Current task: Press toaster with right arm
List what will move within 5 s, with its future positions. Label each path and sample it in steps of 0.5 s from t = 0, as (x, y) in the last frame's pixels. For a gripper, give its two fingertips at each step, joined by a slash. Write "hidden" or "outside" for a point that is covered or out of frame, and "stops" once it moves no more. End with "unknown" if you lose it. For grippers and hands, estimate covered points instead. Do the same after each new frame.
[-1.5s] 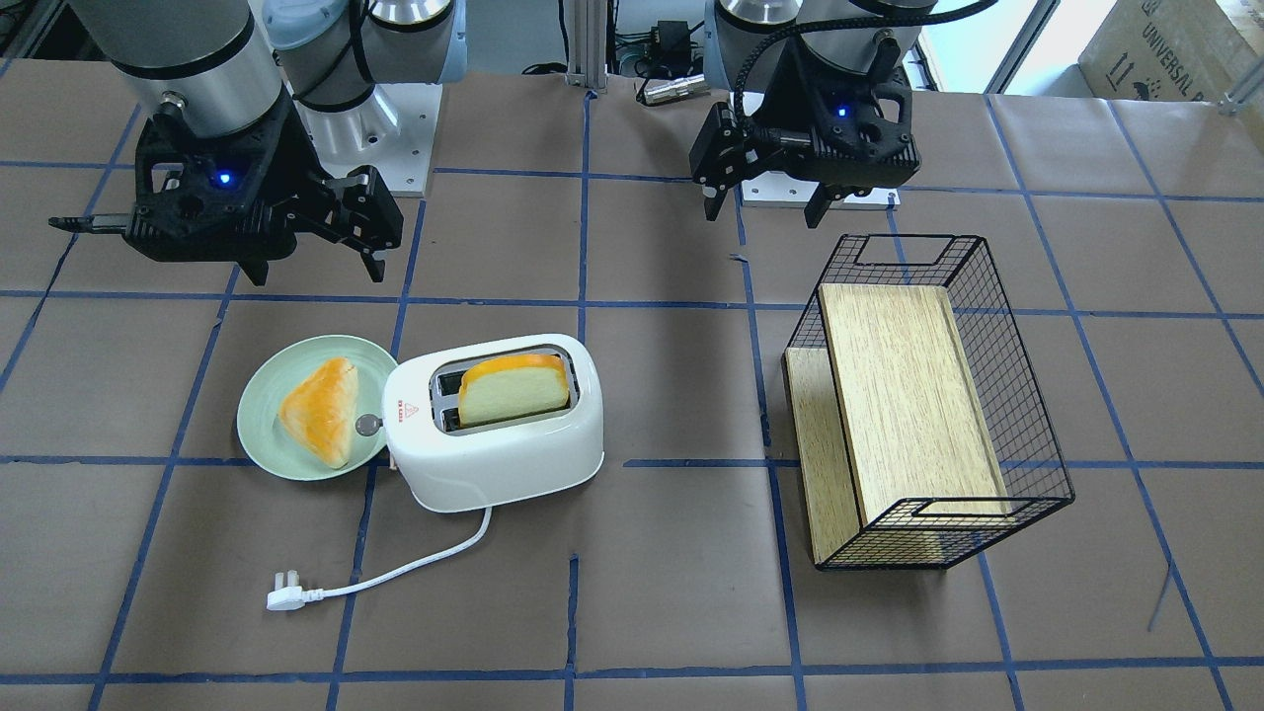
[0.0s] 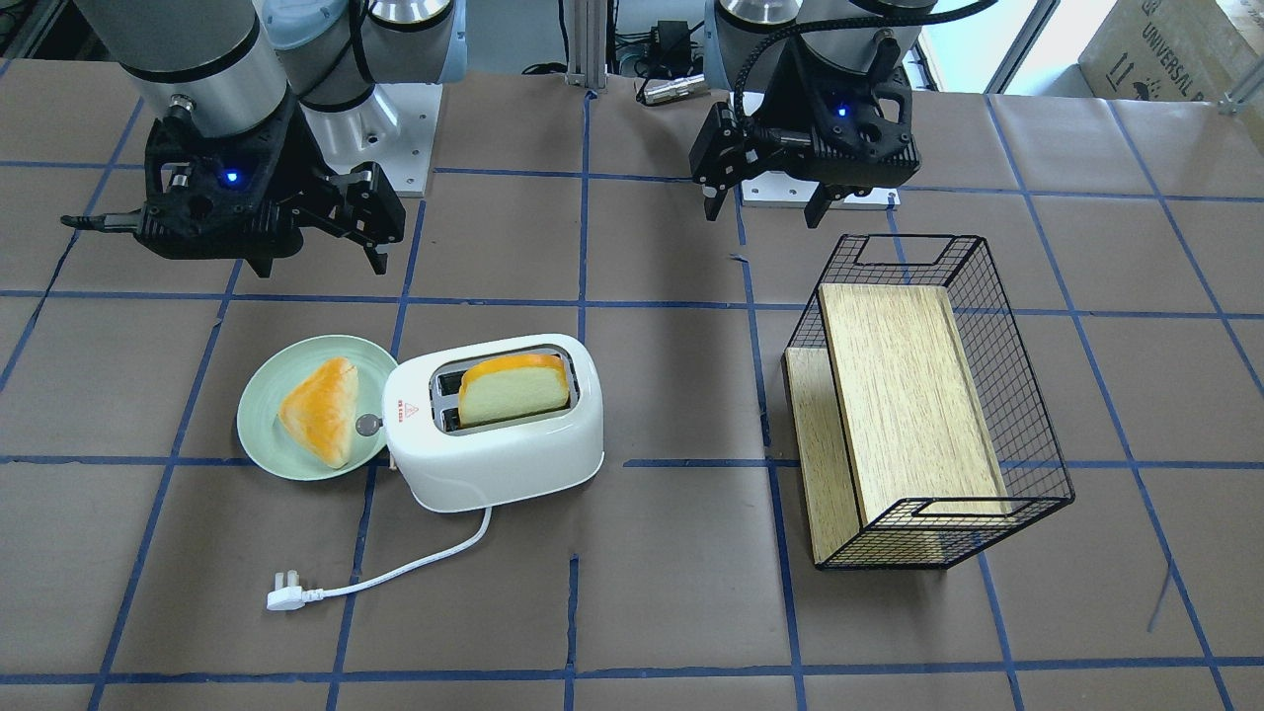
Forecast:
left gripper: (263, 275)/(381, 271) (287, 295)/(366, 290) (312, 315)/(351, 310) (330, 338)/(339, 332) (329, 368)/(339, 362) (328, 398)/(338, 392) (330, 422)/(340, 416) (341, 427)/(350, 420) (351, 431)/(359, 424) (358, 445)/(366, 437) (361, 454)/(369, 446)

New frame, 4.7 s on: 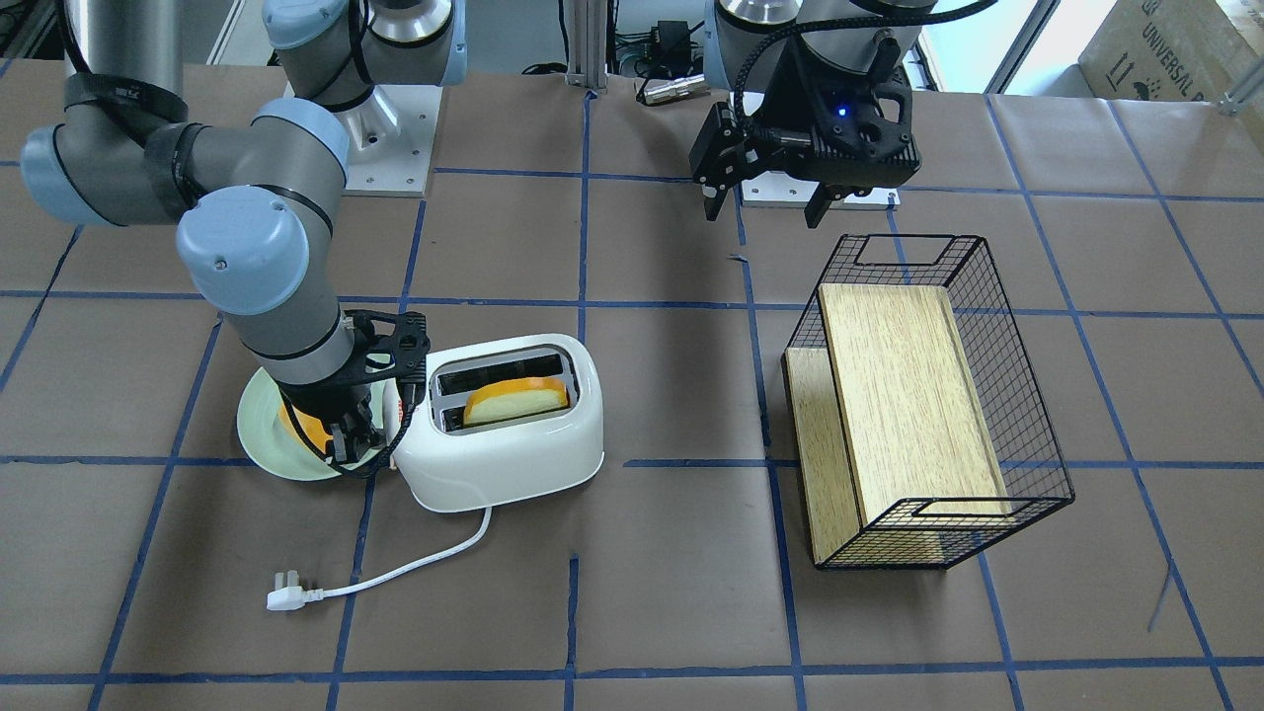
left gripper: (359, 450)/(367, 442) (362, 456)/(370, 448) (364, 462)/(372, 454) (361, 458)/(369, 450) (342, 408)/(351, 401) (322, 356)/(332, 352) (341, 308)/(352, 303) (339, 279)/(369, 273) (259, 285)/(352, 277) (215, 282)/(338, 278) (209, 275)/(332, 278)

